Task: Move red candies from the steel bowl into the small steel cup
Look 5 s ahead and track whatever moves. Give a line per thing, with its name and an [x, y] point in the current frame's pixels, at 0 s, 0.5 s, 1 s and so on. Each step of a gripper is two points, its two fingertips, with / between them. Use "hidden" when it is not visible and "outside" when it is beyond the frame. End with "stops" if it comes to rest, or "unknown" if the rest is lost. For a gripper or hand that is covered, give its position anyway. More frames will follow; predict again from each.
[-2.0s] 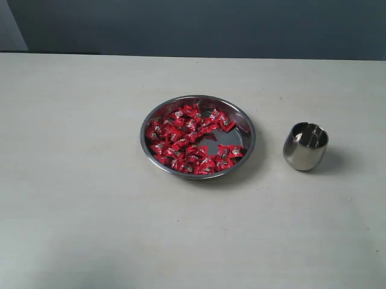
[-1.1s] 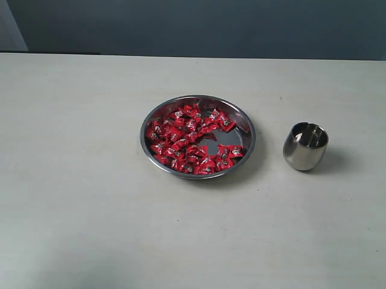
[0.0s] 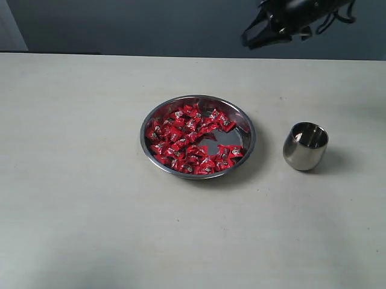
red wrapped candy: [180, 143] [180, 143] [180, 143] [180, 142] [179, 122] [183, 113] [195, 141] [197, 142] [199, 138] [210, 118] [281, 117]
robot's right gripper: [238, 39]/[245, 43] [187, 102]/[200, 89] [167, 119]/[181, 109] [164, 133]/[178, 124] [171, 125]/[172, 125] [177, 95]/[177, 95] [187, 137]/[205, 125] [178, 151]/[197, 142] [176, 154]/[195, 145] [189, 144]/[190, 144] [278, 92]/[278, 92]

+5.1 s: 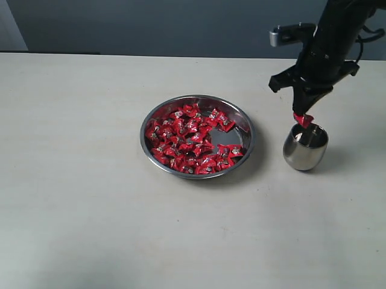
red wrapped candy: [303, 120] [311, 129] hidden hidden hidden hidden hidden hidden hidden hidden hidden
red wrapped candy: [223, 151] [223, 151] [223, 151] [223, 151] [223, 151] [223, 152] [223, 154] [213, 133] [255, 118] [302, 112] hidden
robot's right gripper: [292, 113]/[293, 113] [301, 121]/[304, 120] [272, 119]/[291, 116] [204, 133]/[220, 126] [208, 145]/[223, 138] [213, 149]/[228, 141] [220, 147]/[220, 147] [207, 126]/[207, 126] [216, 75]/[216, 74] [296, 103]/[296, 103] [306, 120]/[306, 120]

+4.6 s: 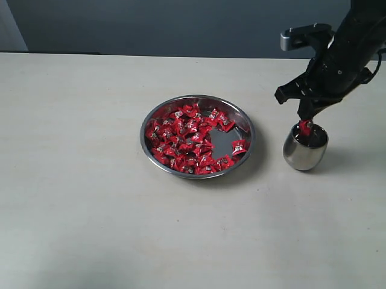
red wrapped candy: [226, 124] [226, 124] [226, 124] [226, 124] [226, 124] [226, 124] [226, 124] [227, 125] [226, 117] [251, 98] [300, 108]
robot's right gripper: [299, 116]/[299, 116] [306, 120]/[308, 119] [286, 110]/[302, 106] [204, 107]/[218, 102] [183, 117]/[197, 110] [205, 124]/[218, 116] [217, 119]/[229, 110] [216, 128]/[228, 119] [221, 122]/[222, 122] [239, 84]/[239, 84] [318, 110]/[319, 110]

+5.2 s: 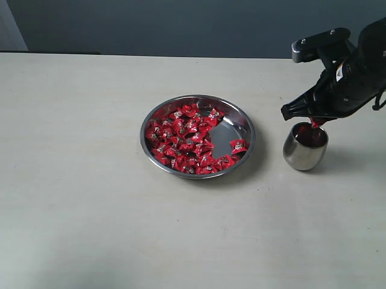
red wrapped candy: [315, 123] [308, 138] stops
robot's right gripper: [314, 117]/[315, 117] [255, 107]/[273, 102] [203, 118]/[218, 113] [191, 114]/[205, 109] [206, 111]/[221, 109] [204, 115]/[217, 114] [204, 119]/[216, 118] [213, 123]/[213, 123] [207, 116]/[211, 115] [192, 129]/[208, 126] [201, 134]/[201, 134]

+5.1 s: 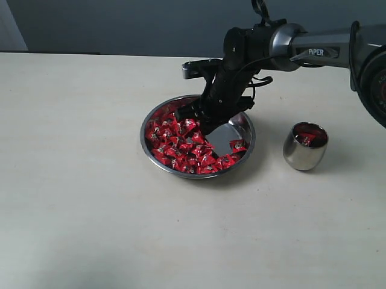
red wrapped candy: [200, 129] [237, 114] [276, 107] [313, 128] [309, 135] [310, 140] stops
red wrapped candy: [177, 141] [177, 141] [177, 141] [177, 141] [177, 141] [177, 141] hidden hidden [176, 140] [178, 89] [290, 108]
robot's right gripper: [201, 134]/[201, 134] [202, 104]/[202, 104] [283, 112]/[283, 112] [324, 124]/[324, 124] [313, 134]/[324, 131] [219, 105]/[232, 101] [172, 144]/[191, 137] [171, 142]/[185, 138] [171, 138]/[172, 138] [167, 98]/[167, 98] [302, 93]/[302, 93]

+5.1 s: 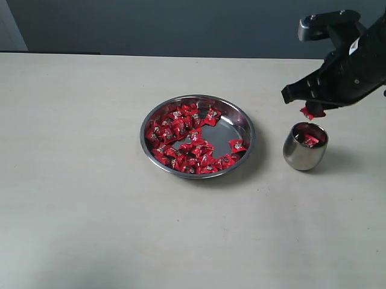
red wrapped candy: [308, 113] [306, 133] [309, 140] stops
red wrapped candy: [195, 136] [195, 136] [195, 136] [195, 136] [195, 136] [194, 136] [200, 124] [220, 92] [312, 128] [309, 140] [309, 140]
robot's right gripper: [306, 107]/[306, 107] [302, 130]/[302, 130] [295, 128]/[310, 125] [215, 108]/[233, 102] [189, 126]/[208, 122] [191, 141]/[207, 138] [198, 131]/[198, 131] [222, 90]/[223, 90] [317, 126]/[318, 126] [307, 130]/[322, 129] [236, 101]/[249, 98]

